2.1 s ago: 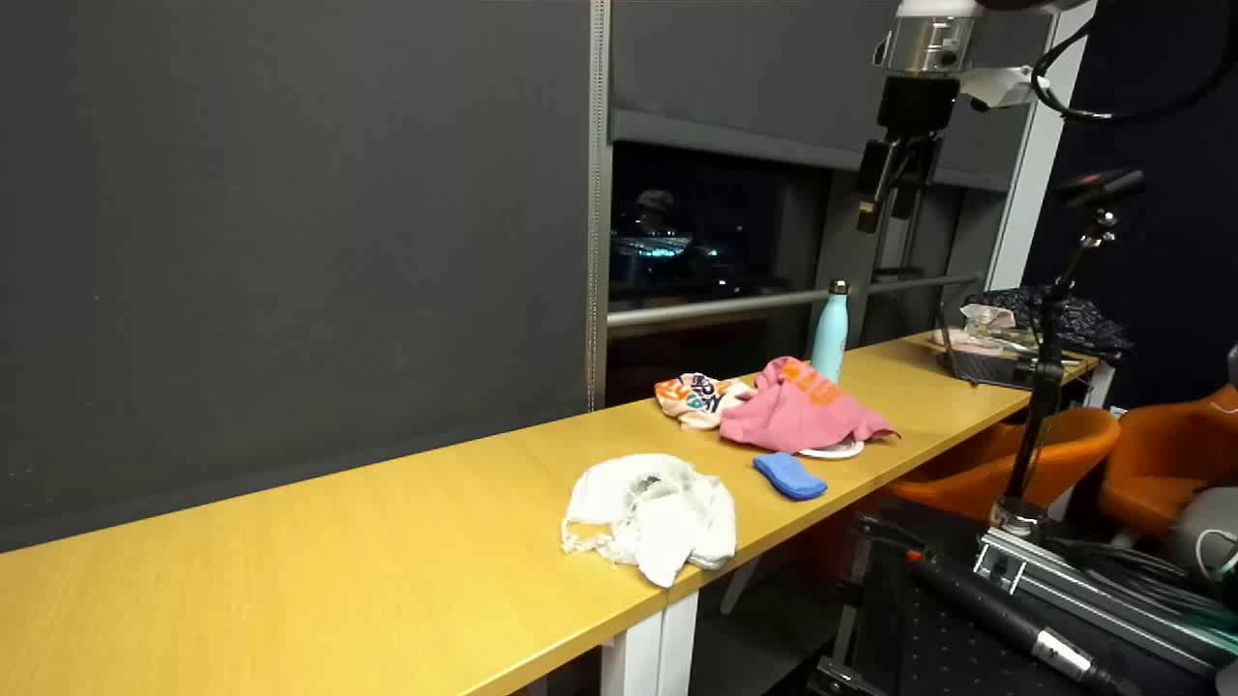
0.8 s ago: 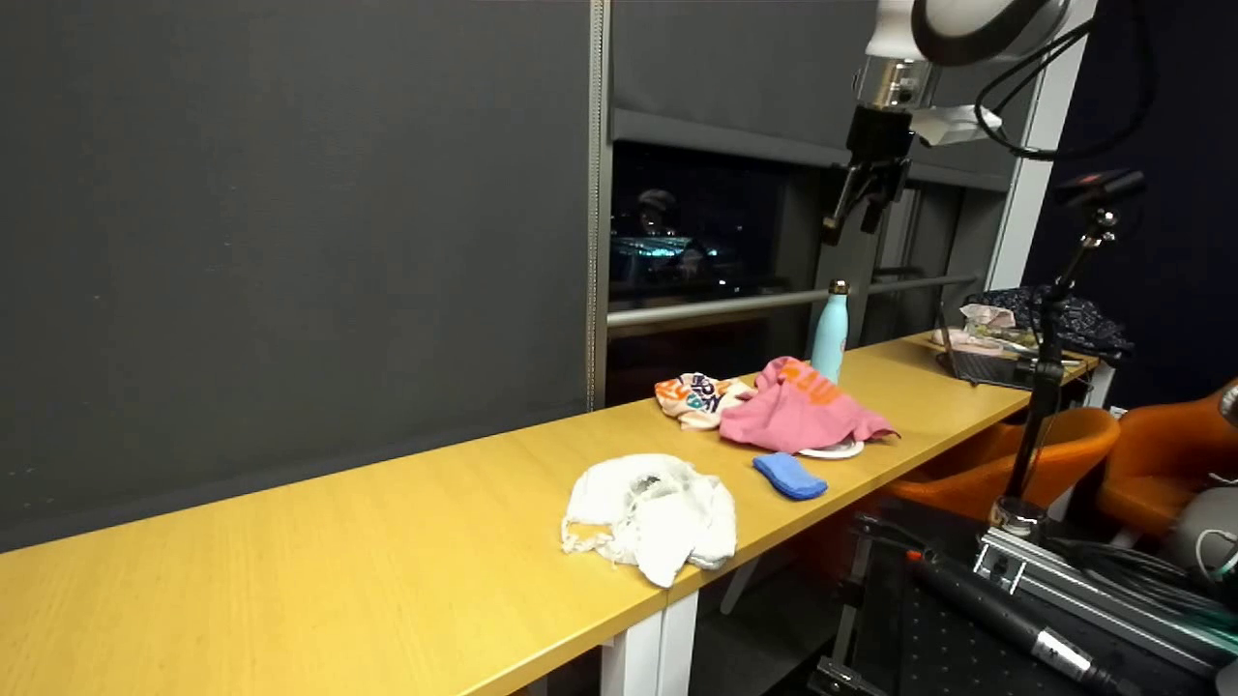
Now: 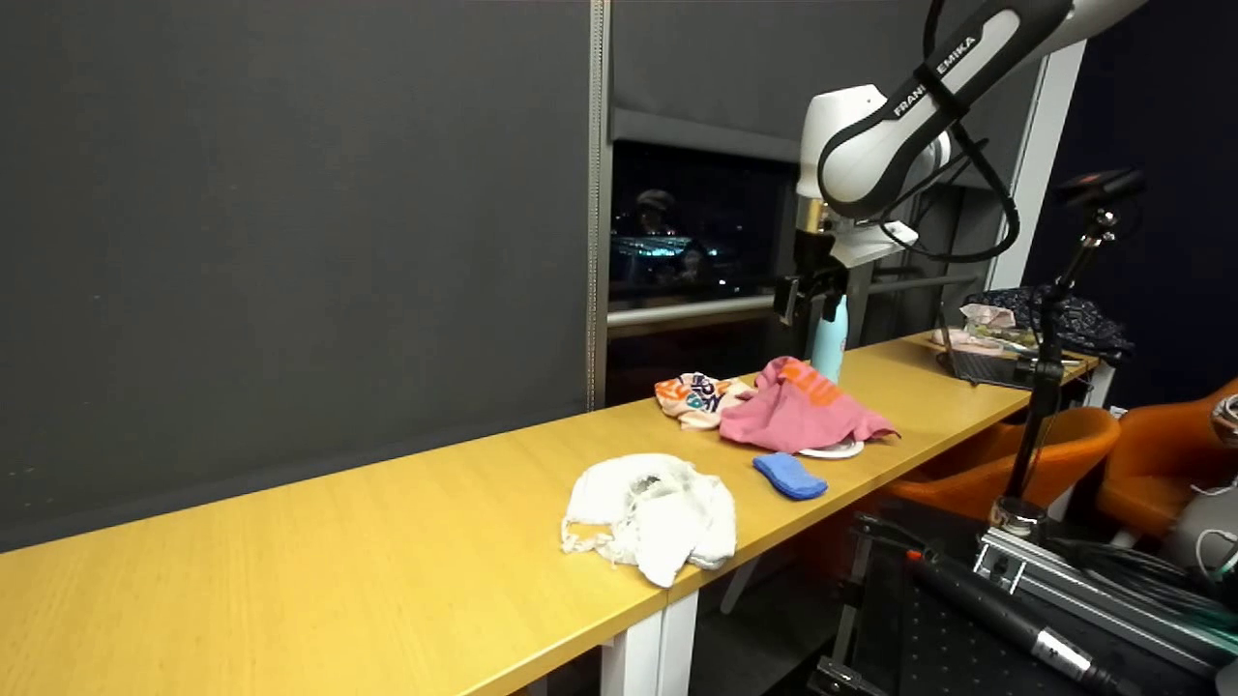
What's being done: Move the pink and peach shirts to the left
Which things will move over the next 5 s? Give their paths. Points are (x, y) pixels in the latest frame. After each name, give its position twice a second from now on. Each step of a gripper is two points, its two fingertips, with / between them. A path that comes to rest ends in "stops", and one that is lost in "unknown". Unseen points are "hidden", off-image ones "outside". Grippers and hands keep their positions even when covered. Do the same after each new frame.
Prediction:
pink shirt: (801, 410) (801, 412) (801, 415) (800, 418) (797, 417) (779, 408) (708, 371) (582, 378) (455, 440) (451, 487) (458, 495)
gripper: (828, 319)/(792, 335) (823, 364)/(785, 381) (805, 388)/(767, 405) (808, 409)/(782, 420) (797, 413)/(792, 415) (772, 382)/(771, 382) (710, 301)/(709, 302) (594, 228)/(593, 228) (451, 301)/(449, 301) (478, 384)/(468, 385) (560, 345)/(524, 349)

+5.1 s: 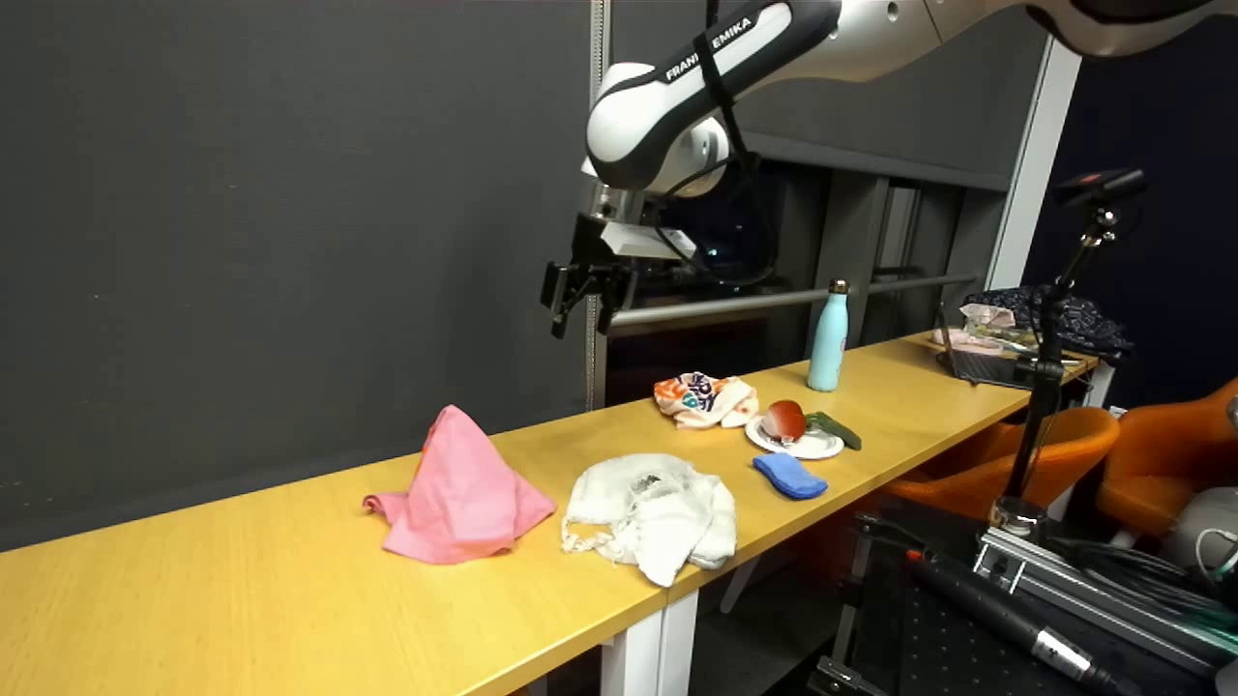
peach printed shirt: (704, 400) (704, 400) (704, 400) (704, 400) (704, 400) (702, 394) (698, 385) (695, 377) (623, 370) (512, 377) (466, 400)
gripper: (599, 333)/(560, 338) (726, 346)/(687, 354) (788, 391)/(749, 404) (781, 390)/(744, 403) (771, 389)/(735, 400) (763, 398)/(739, 405) (748, 393)/(745, 393) (697, 332)/(696, 333) (619, 271)/(617, 271) (511, 252)/(510, 252) (463, 285)/(462, 285)

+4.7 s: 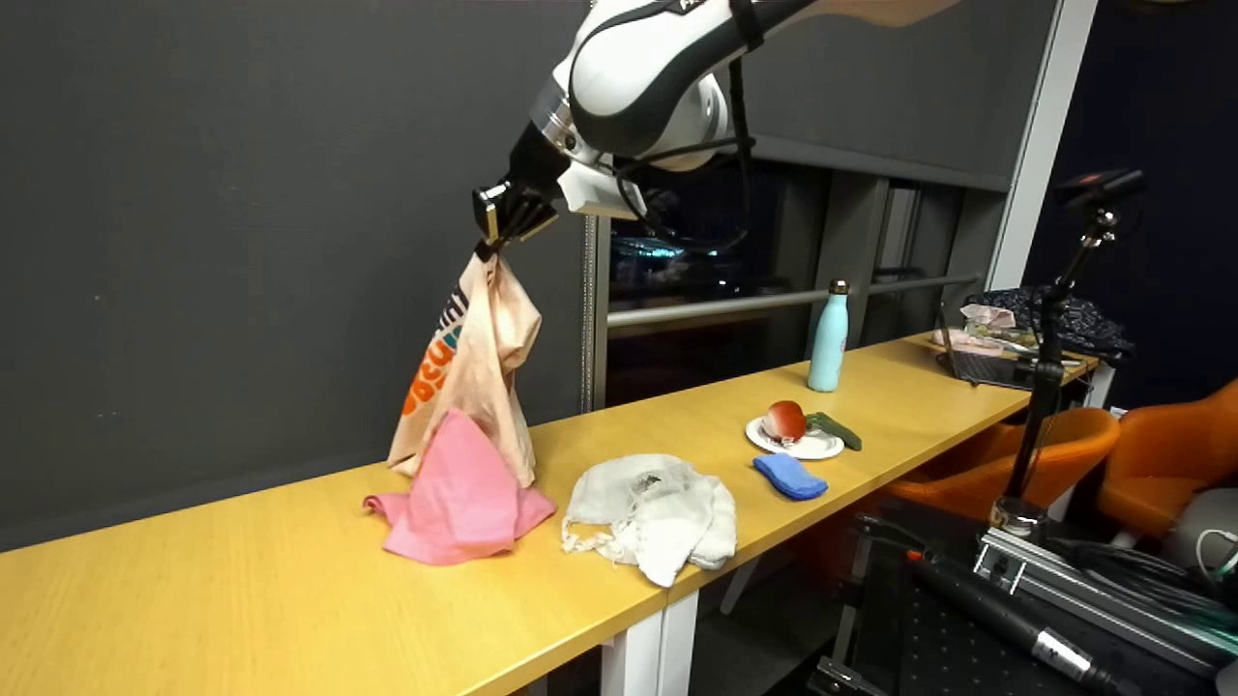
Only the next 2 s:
peach printed shirt: (470, 383) (465, 408) (472, 441) stops
gripper: (486, 256)/(484, 256) (460, 297)/(455, 298) (466, 282)/(436, 286) (515, 245)/(471, 249) (597, 237)/(554, 245)

